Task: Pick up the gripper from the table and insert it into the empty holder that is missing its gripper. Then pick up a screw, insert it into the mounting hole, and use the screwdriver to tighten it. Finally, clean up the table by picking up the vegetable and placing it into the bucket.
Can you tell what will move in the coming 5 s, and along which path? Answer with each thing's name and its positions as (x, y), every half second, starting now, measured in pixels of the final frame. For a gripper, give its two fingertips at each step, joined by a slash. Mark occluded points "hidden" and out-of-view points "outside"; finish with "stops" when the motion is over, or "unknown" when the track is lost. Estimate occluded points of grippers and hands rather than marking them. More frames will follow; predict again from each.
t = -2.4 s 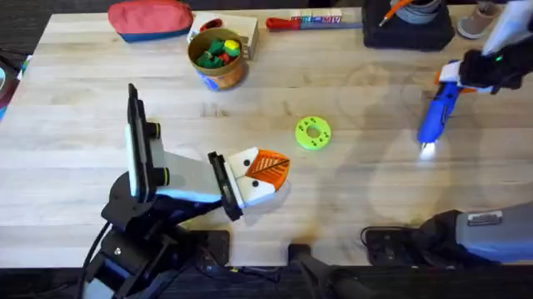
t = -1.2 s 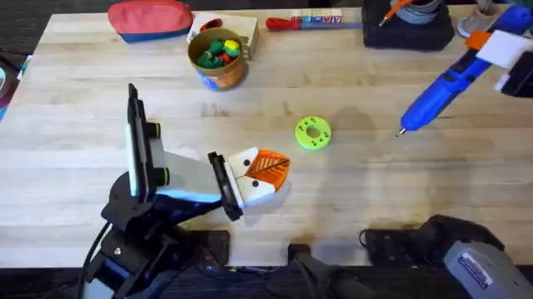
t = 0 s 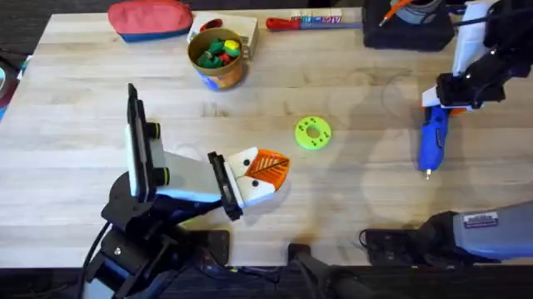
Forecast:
blue electric screwdriver: (435, 129) (434, 131) (434, 131) (438, 127) (459, 107) (480, 86) (451, 72) (348, 67) (281, 64) (269, 64) (256, 65)
right gripper: (424, 109)/(451, 114) (408, 113)/(461, 114) (404, 117)/(459, 117) (408, 115)/(458, 115) (439, 87)/(476, 94) (470, 60)/(495, 73) (446, 39)/(458, 59) (342, 29)/(340, 57) (273, 25)/(263, 56) (259, 31)/(249, 58) (244, 37)/(234, 60)

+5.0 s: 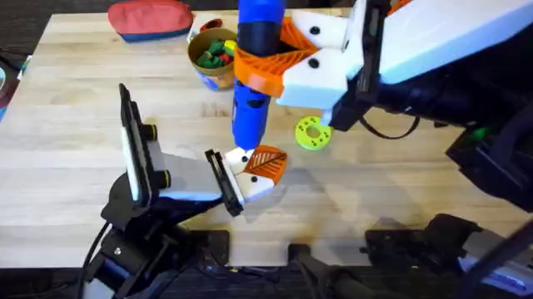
blue electric screwdriver: (256, 65) (254, 65) (250, 69) (248, 69) (248, 65) (250, 67) (251, 69) (251, 37) (310, 42) (346, 69) hidden
right gripper: (244, 37)/(234, 60) (242, 38)/(232, 60) (237, 42)/(229, 63) (234, 42)/(226, 61) (236, 37)/(227, 56) (238, 37)/(230, 58) (238, 40)/(230, 60) (242, 8)/(233, 19) (310, 21)/(290, 31) (344, 52)/(328, 69) (340, 63)/(331, 103)

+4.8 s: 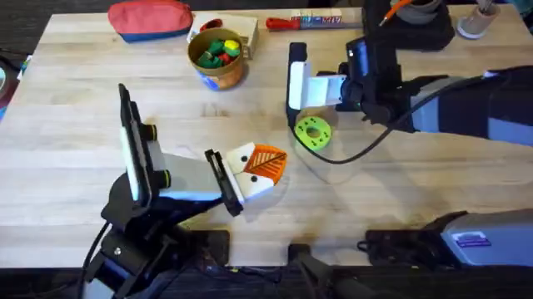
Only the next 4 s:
green toy cucumber: hidden hidden (139, 140) (139, 140) (139, 140) (139, 140) (145, 121) (159, 76) (174, 31)
left gripper: (286, 152)/(287, 155) (278, 141)/(295, 169) (231, 115)/(271, 141) (168, 113)/(224, 117) (110, 128)/(178, 117) (86, 137)/(153, 123) (112, 120)/(163, 114) (138, 76)/(173, 72) (164, 33)/(184, 30)
right gripper: (346, 73)/(338, 96) (348, 50)/(324, 96) (357, 38)/(316, 84) (359, 34)/(312, 81) (357, 32)/(310, 82) (356, 32)/(308, 83) stops

